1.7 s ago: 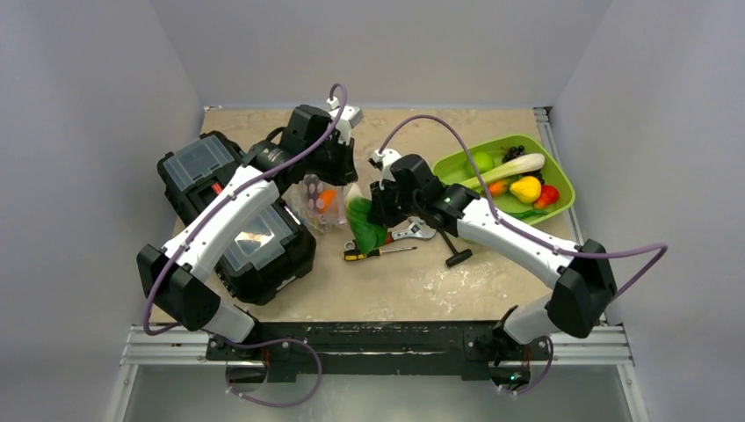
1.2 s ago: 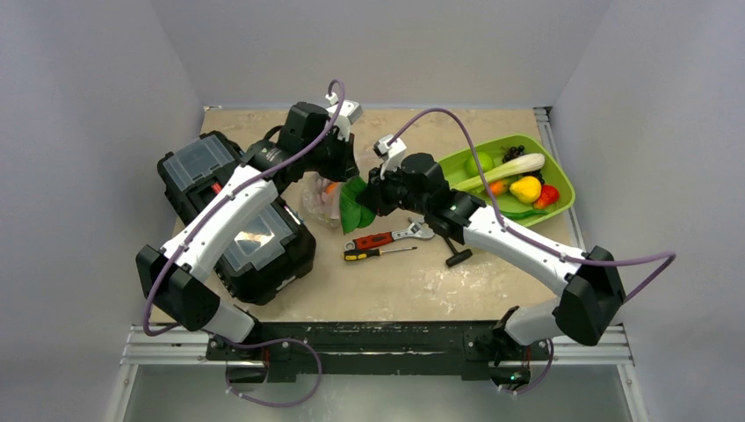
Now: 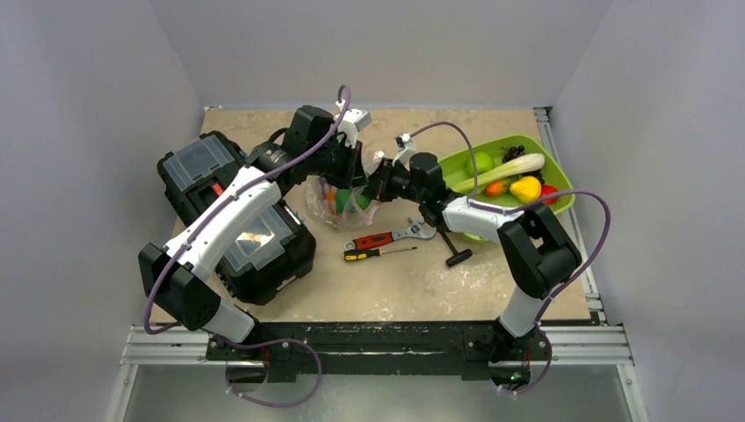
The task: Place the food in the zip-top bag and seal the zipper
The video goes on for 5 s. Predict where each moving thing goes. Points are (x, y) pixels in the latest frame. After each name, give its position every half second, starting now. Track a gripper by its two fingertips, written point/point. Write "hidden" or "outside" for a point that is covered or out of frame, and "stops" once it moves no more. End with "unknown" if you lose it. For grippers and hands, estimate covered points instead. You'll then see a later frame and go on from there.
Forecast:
robot's left gripper: (368, 182)/(369, 183) (360, 178)/(361, 179) (353, 174)/(354, 175) (354, 174)/(355, 174) (334, 167)/(335, 167) (326, 158)/(327, 158) (338, 161)/(339, 161) (343, 167)/(344, 168) stops
robot's right gripper: (355, 187)/(356, 187) (354, 203)/(373, 201) (389, 183)/(413, 186) (383, 193)/(389, 194) (377, 169)/(378, 169) (368, 171)/(370, 171) (375, 162)/(392, 161) (464, 160)/(490, 174) (455, 204)/(476, 216) (455, 218)/(469, 224) (463, 219)/(466, 220)

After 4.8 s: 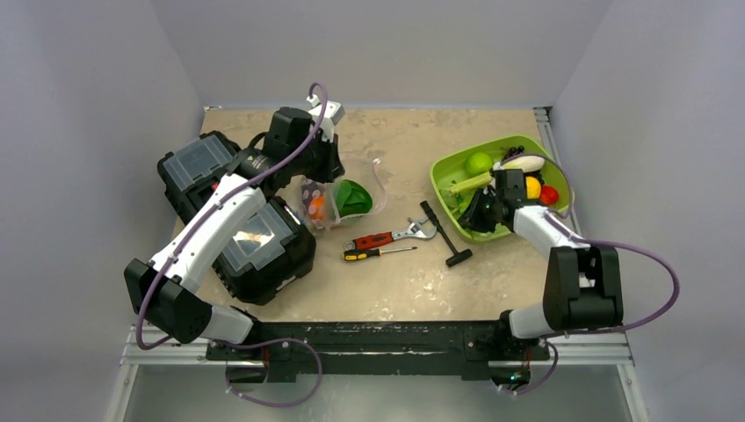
long thin green bean: (463, 209) (474, 194) (451, 175) (402, 166) (384, 181) (367, 197) (350, 207) (339, 209) (330, 209) (328, 216) (328, 216)
robot's left gripper: (343, 170)/(344, 171) (343, 171)/(344, 171) (343, 172)/(345, 172) (344, 172)/(345, 173) (343, 173)/(345, 173) (350, 177)/(351, 177) stops
robot's right gripper: (459, 223)/(462, 225) (469, 209)/(472, 211) (455, 200)/(458, 201) (415, 196)/(417, 196) (401, 231)/(403, 230) (383, 217)/(386, 218) (364, 210)/(367, 211) (346, 199)/(351, 201) (341, 204)/(352, 207) (364, 190)/(378, 191) (452, 159)/(472, 168)

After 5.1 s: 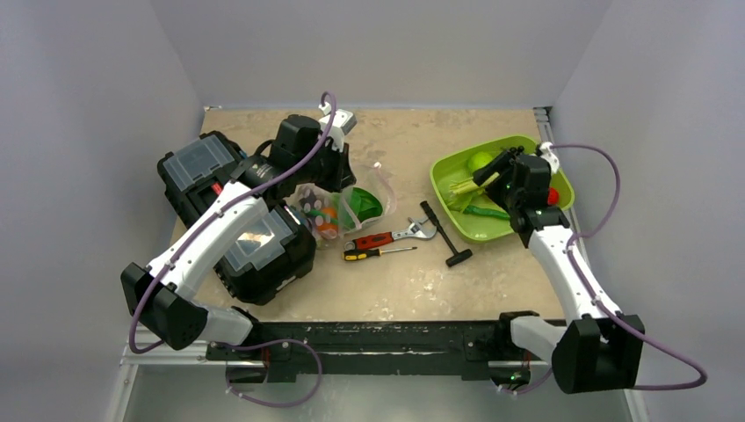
yellow bell pepper: hidden hidden (524, 193) (523, 192) (523, 188) (469, 190) (414, 193) (360, 196) (351, 195) stops
robot's right gripper: (477, 172)/(496, 189) (513, 177)/(525, 208) (518, 179)/(528, 210) (517, 188)/(524, 210) (522, 180)/(530, 202) (473, 155)/(489, 168) (379, 186)/(395, 178) (358, 213)/(374, 202) (350, 212)/(367, 199) (348, 206)/(367, 195) (351, 205)/(377, 191)

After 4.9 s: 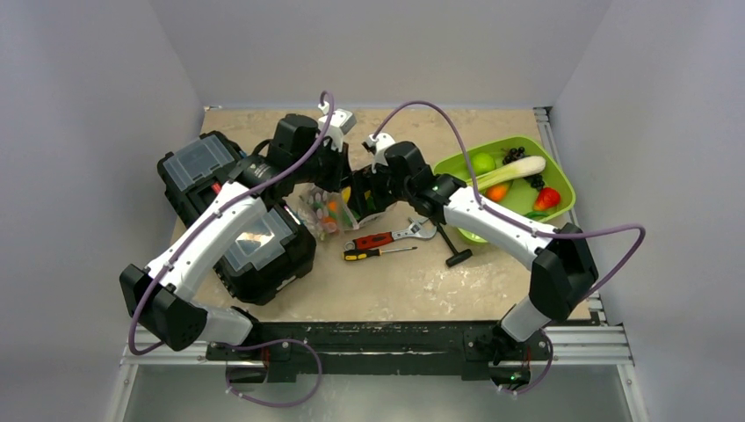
yellow bell pepper: (349, 195) (343, 196) (331, 201) stops
robot's right gripper: (349, 204)/(375, 191) (354, 201)/(370, 193) (343, 207)/(349, 203) (359, 194)/(370, 188) (437, 162)/(455, 165) (501, 173)/(518, 189) (500, 182)/(516, 200) (502, 187)/(513, 203) (494, 183)/(506, 199) (488, 184)/(500, 202) (491, 186)/(496, 195)

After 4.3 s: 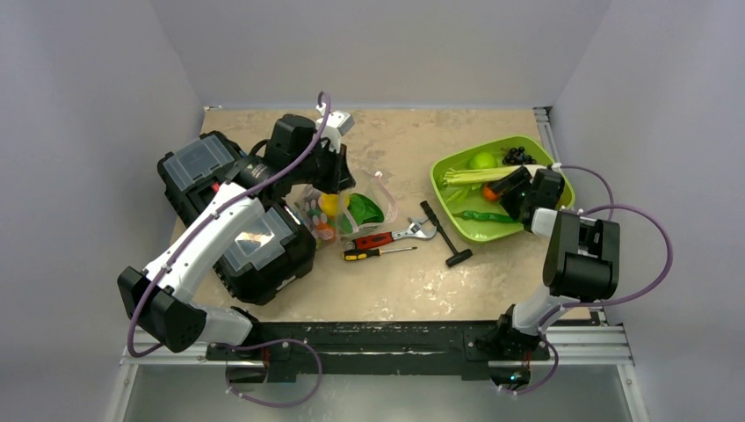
green and orange mango: (487, 188) (489, 189) (491, 191) (495, 177) (479, 170) (447, 173) (415, 175) (389, 187) (373, 202) (361, 200) (354, 200)
pale celery stalk: (495, 174) (499, 175) (503, 176) (510, 159) (512, 160) (510, 176) (508, 192) stops
robot's right gripper: (490, 185)/(501, 201) (489, 182)/(499, 197) (494, 189)/(501, 200) (501, 183)/(509, 195) (511, 187)/(521, 200) (519, 182)/(531, 194) (421, 177)/(431, 177) (383, 206)/(389, 201) (371, 222)/(379, 218) (354, 207)/(363, 209) (353, 201)/(370, 208)

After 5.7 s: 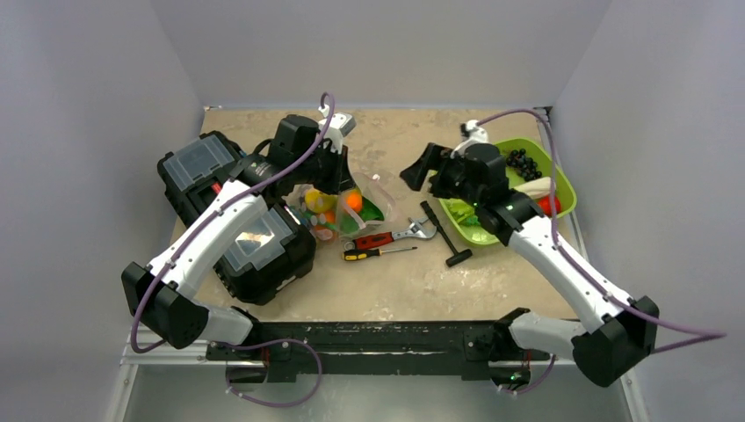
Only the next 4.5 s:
green and orange mango: (347, 200) (347, 200) (347, 200) (347, 200) (347, 200) (347, 200) (347, 200) (339, 202) (328, 206) (328, 206)
green apple: hidden hidden hidden hidden hidden hidden (400, 181) (362, 203) (350, 212) (354, 217)
robot's right gripper: (403, 173)/(430, 178) (464, 165)/(496, 180) (469, 154)/(500, 164) (471, 164)/(500, 173) (470, 168)/(495, 175) (447, 159)/(472, 164) (392, 187)/(411, 175) (349, 214)/(365, 203) (344, 211)/(366, 200) (376, 192)/(402, 188)

